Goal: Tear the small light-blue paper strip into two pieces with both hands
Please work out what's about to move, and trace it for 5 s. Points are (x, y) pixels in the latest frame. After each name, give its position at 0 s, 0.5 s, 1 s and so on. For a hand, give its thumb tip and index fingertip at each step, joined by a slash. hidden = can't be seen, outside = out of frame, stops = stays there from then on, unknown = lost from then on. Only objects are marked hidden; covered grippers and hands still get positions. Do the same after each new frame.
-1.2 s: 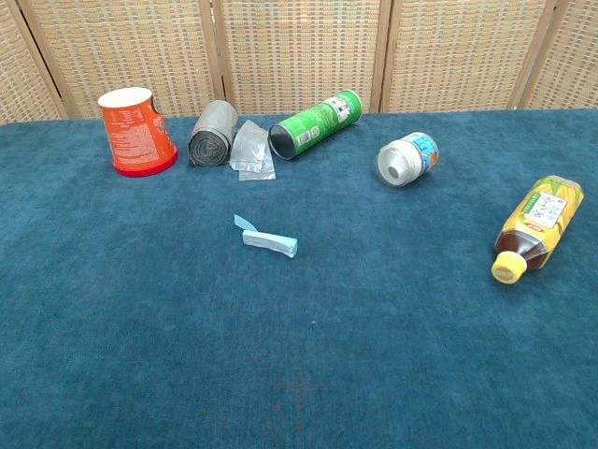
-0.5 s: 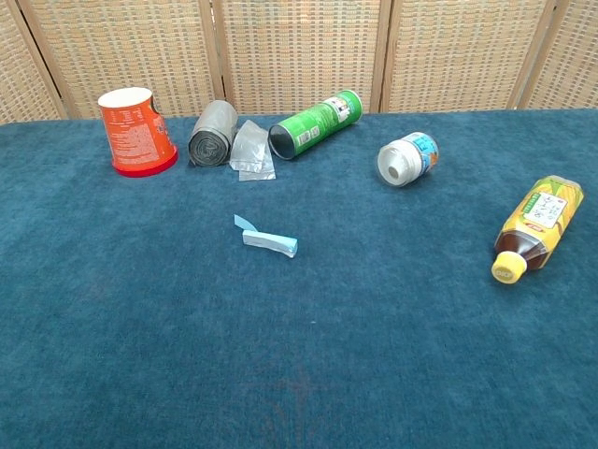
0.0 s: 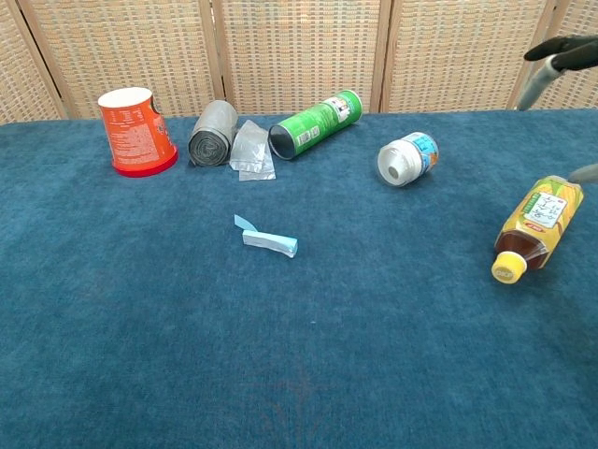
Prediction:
light-blue paper strip pad: (270, 243) (270, 243) (270, 243) (270, 243) (269, 241) (267, 239) (266, 241) (260, 235) (265, 207) (259, 194) (252, 191)
small light-blue paper slip: (245, 224) (245, 224) (245, 224) (245, 223) (244, 223) (243, 223) (244, 221) (236, 216) (237, 187) (228, 174) (220, 172)
left robot hand: outside outside outside outside outside outside outside outside outside (105, 186)/(149, 124) (129, 183)/(171, 125)
right robot hand: (570, 178)/(520, 109) (383, 214)/(359, 143) (327, 235)/(318, 186) (298, 255)/(296, 218) (289, 248)/(291, 222) (280, 249)/(284, 230) (280, 250)/(285, 234) (274, 244)/(278, 229) (281, 213)/(285, 199) (277, 200)/(281, 185) (271, 196)/(274, 181)

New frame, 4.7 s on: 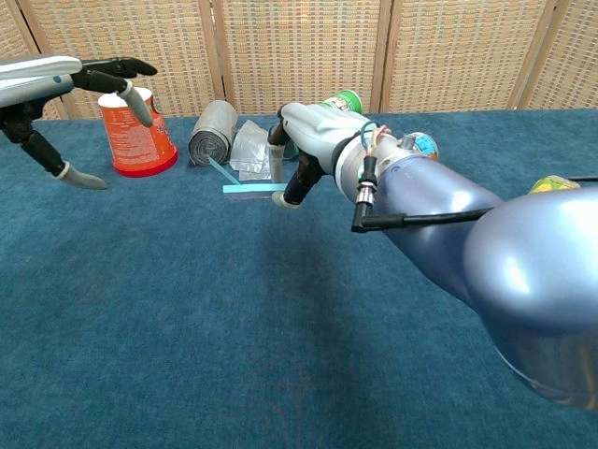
light-blue paper strip pad: (255, 191) (250, 192) (241, 192) (244, 192) (245, 193) (245, 193) (251, 187) (271, 182) (292, 199) (321, 229) (327, 236)
small light-blue paper slip: (223, 171) (218, 172) (210, 172) (212, 173) (213, 173) (215, 173) (213, 171) (189, 166) (113, 159) (95, 221) (94, 237)
left robot hand: (105, 186)/(149, 124) (146, 181)/(185, 125) (175, 175)/(202, 130) (186, 187)/(208, 148) (199, 190)/(212, 160) (211, 179)/(213, 164) (210, 172)/(207, 164) (177, 167)/(174, 160) (101, 160)/(97, 154) (46, 169)/(78, 108) outside
right robot hand: (274, 196)/(278, 181) (269, 196)/(272, 181) (261, 197)/(263, 182) (263, 197)/(266, 182) (264, 197)/(268, 183) (265, 197)/(268, 183) (271, 193)/(274, 178) (289, 188)/(292, 173) (308, 204)/(312, 189) (316, 211)/(307, 140) (408, 161)/(381, 62)

